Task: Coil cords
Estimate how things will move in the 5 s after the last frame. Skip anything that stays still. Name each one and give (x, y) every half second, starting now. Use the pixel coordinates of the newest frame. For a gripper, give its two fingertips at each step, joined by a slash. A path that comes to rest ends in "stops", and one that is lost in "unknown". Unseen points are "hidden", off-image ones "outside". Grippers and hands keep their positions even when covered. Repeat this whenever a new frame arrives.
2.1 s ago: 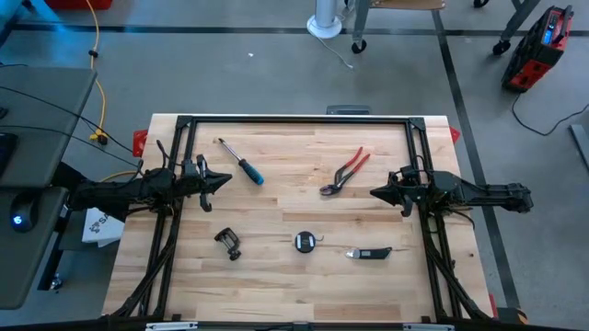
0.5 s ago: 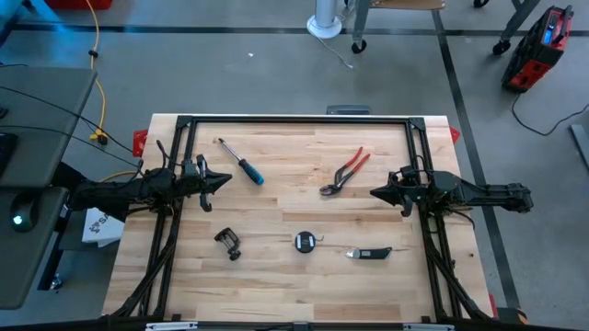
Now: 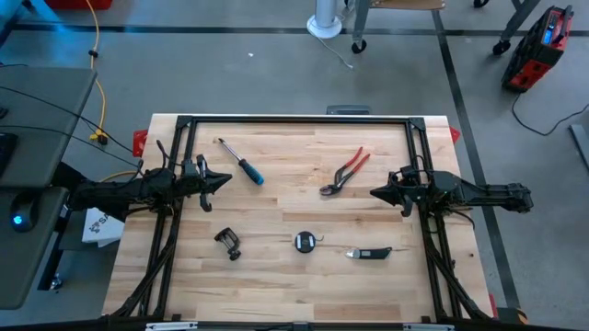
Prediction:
robot's left gripper: (231, 178)/(231, 178) (231, 178)/(231, 178) (231, 178)/(231, 178) (231, 178)/(231, 178) (231, 178)/(231, 178) (231, 178)/(231, 178) (231, 178)/(231, 178) (231, 178)/(231, 178) (230, 175)/(230, 175) (243, 180)/(243, 180) (281, 229)/(283, 230)
robot's right gripper: (369, 193)/(369, 193) (369, 193)/(369, 193) (369, 193)/(369, 193) (369, 193)/(369, 193) (369, 193)/(369, 193) (369, 193)/(369, 193) (370, 191)/(370, 191) (372, 157)/(372, 157) (353, 139)/(353, 139) (361, 151)/(361, 151) (382, 176)/(382, 175)

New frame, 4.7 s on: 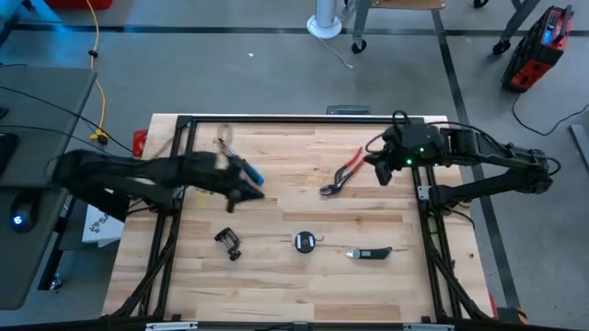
black round wire spool: (305, 242) (305, 242) (305, 242) (312, 242) (313, 231) (302, 195) (301, 189) (299, 184) (299, 184) (301, 184) (312, 175)
thin brown wire: (320, 239) (320, 239) (320, 239) (327, 238) (327, 227) (319, 192) (317, 185) (316, 180) (316, 179) (316, 174) (321, 171)
robot's left gripper: (266, 200)/(266, 201) (283, 241)/(289, 241) (292, 241)/(300, 238) (305, 243)/(310, 241) (311, 231)/(311, 231) (288, 185)/(288, 185) (288, 185)/(288, 185) (289, 182)/(289, 182) (289, 182)/(289, 182) (289, 183)/(289, 183) (302, 181)/(302, 181)
robot's right gripper: (365, 161)/(365, 161) (380, 180)/(382, 176) (372, 194)/(375, 189) (371, 194)/(374, 189) (360, 189)/(361, 184) (337, 192)/(336, 185) (321, 180)/(322, 173) (318, 187)/(318, 179) (317, 184)/(318, 177) (318, 175)/(318, 175) (311, 167)/(311, 167)

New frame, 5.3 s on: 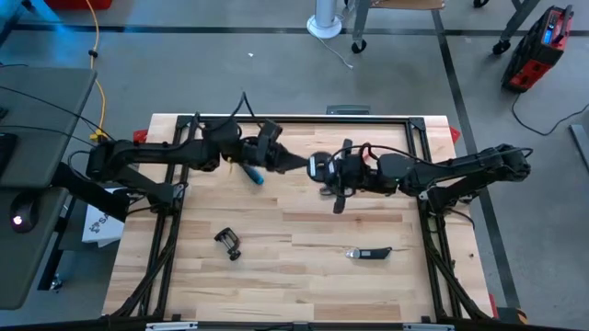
black round wire spool: (321, 166) (320, 130) (299, 144) (281, 191) (306, 229) (347, 234) stops
thin brown wire: (325, 170) (313, 158) (310, 174) (307, 193) (314, 211) (329, 205) (332, 186) (335, 179) stops
robot's left gripper: (309, 162)/(309, 162) (307, 131)/(307, 131) (285, 141)/(285, 141) (267, 179)/(268, 180) (262, 187)/(265, 195) (276, 191)/(281, 202) (296, 198)/(300, 209) (314, 227)/(317, 237) (327, 215)/(331, 225) (329, 216)/(333, 226) (331, 222)/(332, 224)
robot's right gripper: (307, 171)/(307, 171) (304, 173)/(304, 173) (310, 189)/(310, 189) (325, 193)/(325, 193) (332, 191)/(332, 191) (338, 177)/(338, 177) (335, 143)/(335, 143) (343, 126)/(343, 126) stops

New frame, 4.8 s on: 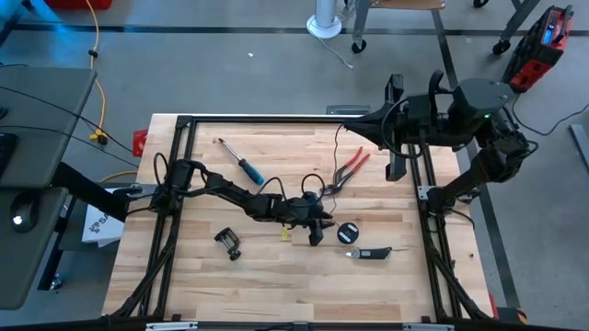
black round wire spool: (348, 233) (349, 235) (314, 220) (298, 222) (303, 218) (315, 206) (315, 206) (315, 207) (315, 208) (315, 208) (310, 202)
thin brown wire: (336, 176) (335, 176) (319, 196) (306, 188) (295, 167) (288, 145) (285, 140) (285, 141) (285, 141) (285, 140) (282, 145)
robot's left gripper: (330, 218)/(332, 224) (331, 224)/(331, 224) (315, 207)/(315, 207) (300, 192)/(300, 192) (290, 148)/(290, 148) (278, 124)/(278, 124) (272, 115)/(272, 115) (273, 113)/(273, 113) (273, 112)/(273, 112) (272, 112)/(272, 112) (247, 105)/(250, 111)
robot's right gripper: (345, 124)/(345, 124) (346, 122)/(346, 122) (347, 114)/(351, 99) (354, 129)/(359, 113) (349, 168)/(352, 154) (330, 208)/(332, 196) (321, 206)/(324, 196) (311, 202)/(313, 191) (309, 203)/(310, 196) (311, 202)/(311, 201) (311, 192)/(311, 192)

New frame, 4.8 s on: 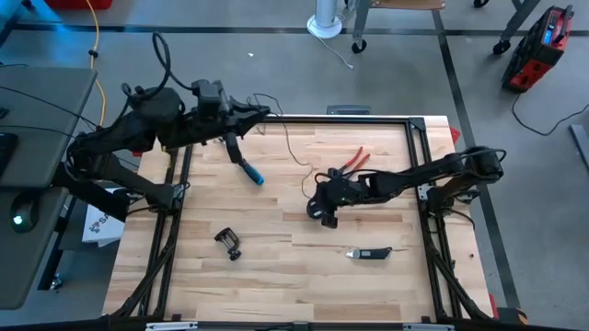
black round wire spool: (317, 209) (300, 193) (289, 183) (303, 200) (318, 216) stops
thin brown wire: (284, 138) (278, 156) (275, 170) (285, 167) (296, 163) (297, 158) (298, 154) stops
robot's left gripper: (266, 107)/(267, 108) (234, 120)/(242, 130) (253, 164)/(262, 174) (265, 175)/(272, 184) (258, 213)/(265, 220) (285, 234)/(289, 244) (308, 216)/(315, 221) (320, 206)/(327, 212) (320, 214)/(325, 219) (321, 209)/(325, 213) (325, 207)/(325, 207)
robot's right gripper: (312, 200)/(312, 200) (307, 172)/(307, 172) (312, 147)/(312, 147) (339, 130)/(339, 130) (341, 116)/(341, 116) (334, 103)/(334, 103) (331, 98)/(331, 98) stops

